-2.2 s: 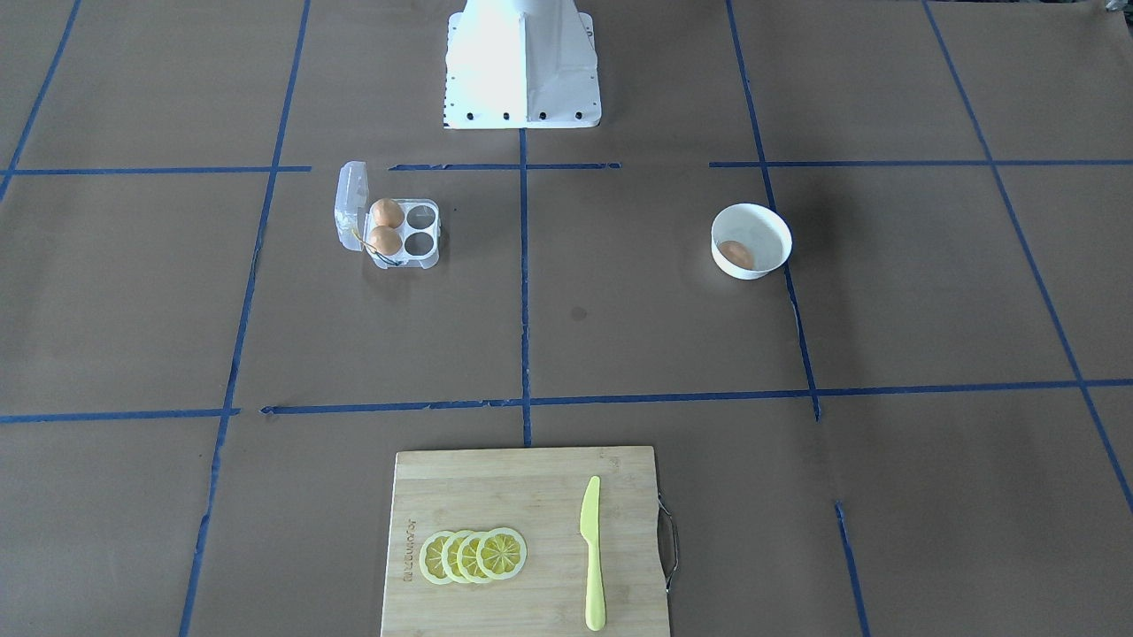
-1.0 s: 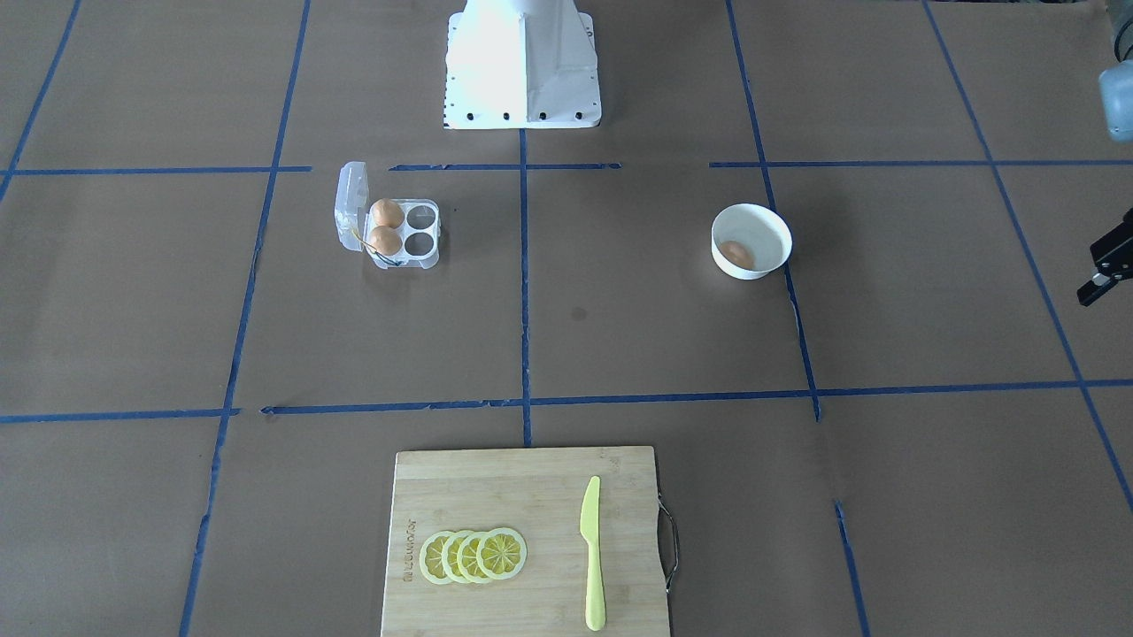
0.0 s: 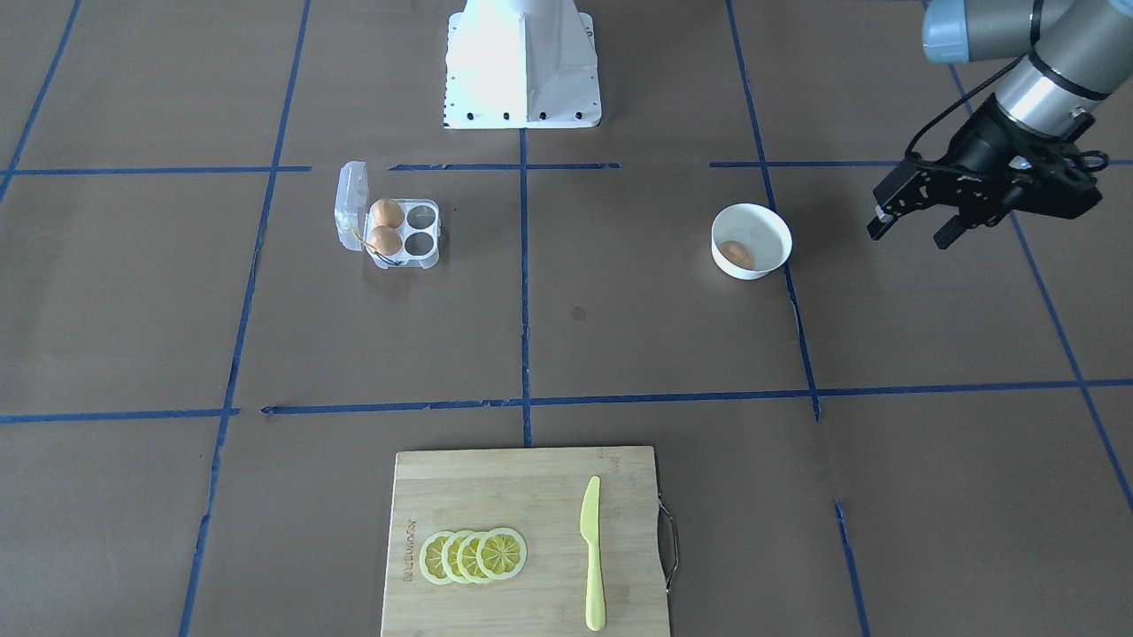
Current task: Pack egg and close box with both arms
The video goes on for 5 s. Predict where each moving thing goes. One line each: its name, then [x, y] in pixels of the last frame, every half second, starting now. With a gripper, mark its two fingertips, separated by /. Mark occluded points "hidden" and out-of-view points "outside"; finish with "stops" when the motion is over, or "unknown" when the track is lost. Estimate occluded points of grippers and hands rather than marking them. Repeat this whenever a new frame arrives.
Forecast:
robot's left gripper: [934, 246]/[872, 237] [838, 236]/[783, 241] [789, 232]/[741, 237] [780, 239]/[733, 246] [782, 243]/[735, 251] [774, 247]/[727, 255] [771, 249]/[725, 256] [769, 249]/[724, 257] stops

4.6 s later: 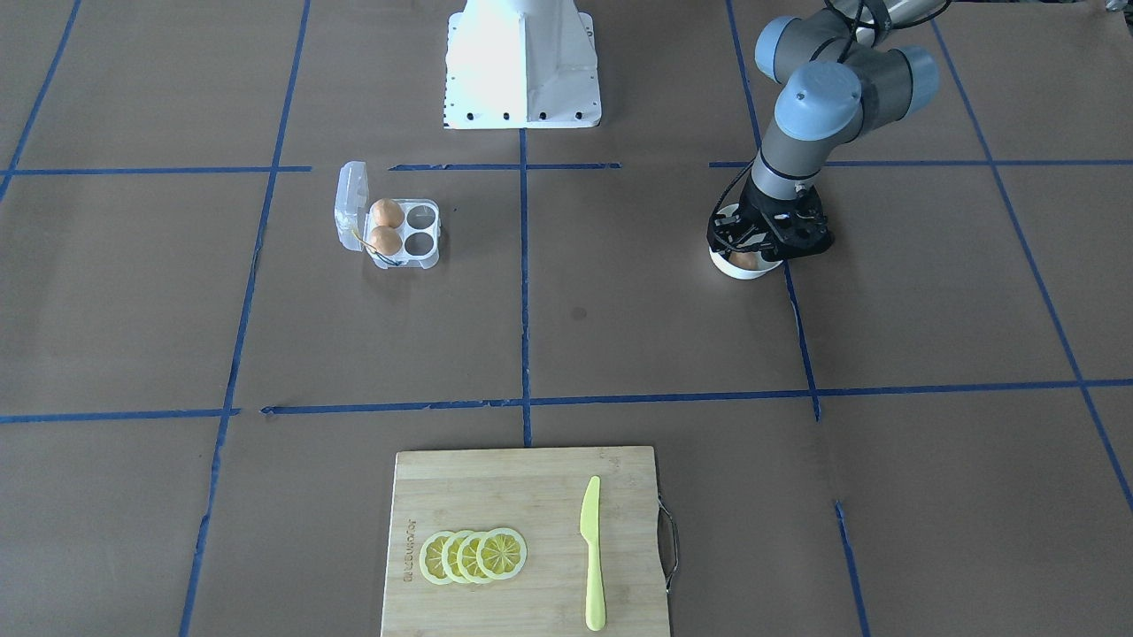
brown egg: [743, 258] [748, 258] [754, 250] [744, 231] [680, 228] [597, 225] [503, 222] [426, 221] [421, 229] [417, 238] [414, 242]
robot's left gripper: [764, 253]/[723, 259] [762, 255]/[728, 261] [761, 251]/[733, 256] [773, 224]/[745, 228] [719, 219]/[689, 218] [594, 236]/[564, 223] [485, 222]/[459, 200] [434, 235]/[410, 212] [423, 240]/[398, 218] [425, 241]/[400, 220] [436, 246]/[388, 205]

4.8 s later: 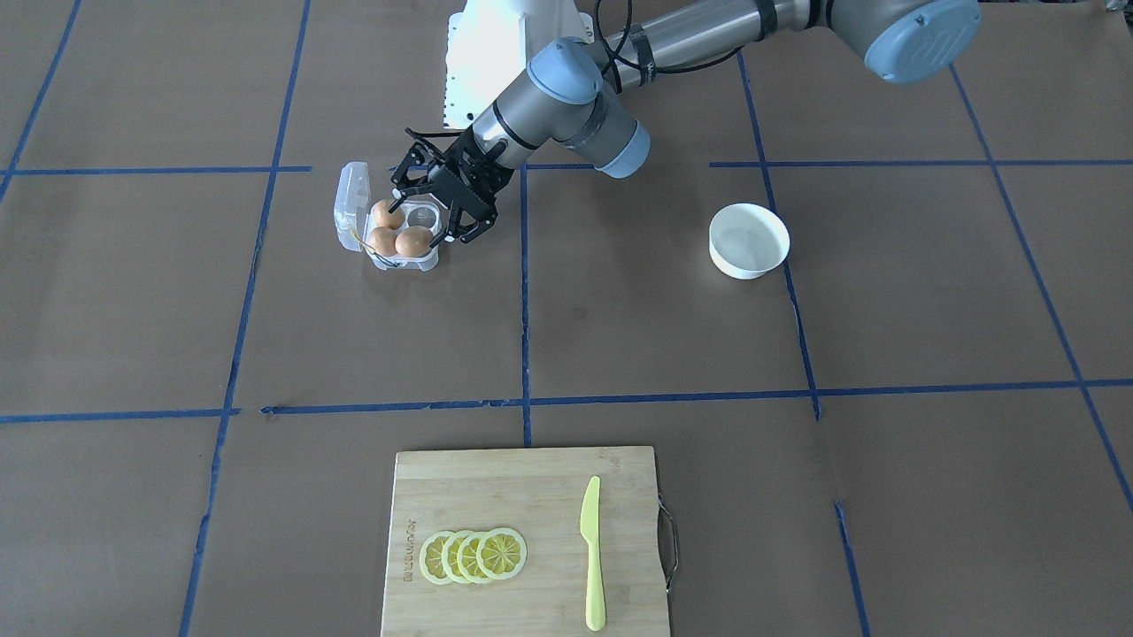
robot's left gripper: [428, 243]/[394, 213] [444, 253]/[392, 210] [504, 251]/[446, 214] [591, 247]/[522, 213] [722, 271]/[641, 238] [813, 284]/[726, 250] [840, 291]/[754, 258] [865, 297]/[783, 265] [1024, 320]/[935, 287] outside/[1120, 306] outside
robot's right gripper: outside outside outside [67, 262]/[8, 271] [189, 242]/[174, 245] [298, 211]/[298, 211] [415, 208]/[415, 208] [493, 197]/[492, 198] [489, 207]/[451, 217] [331, 257]/[252, 266] [19, 280]/outside

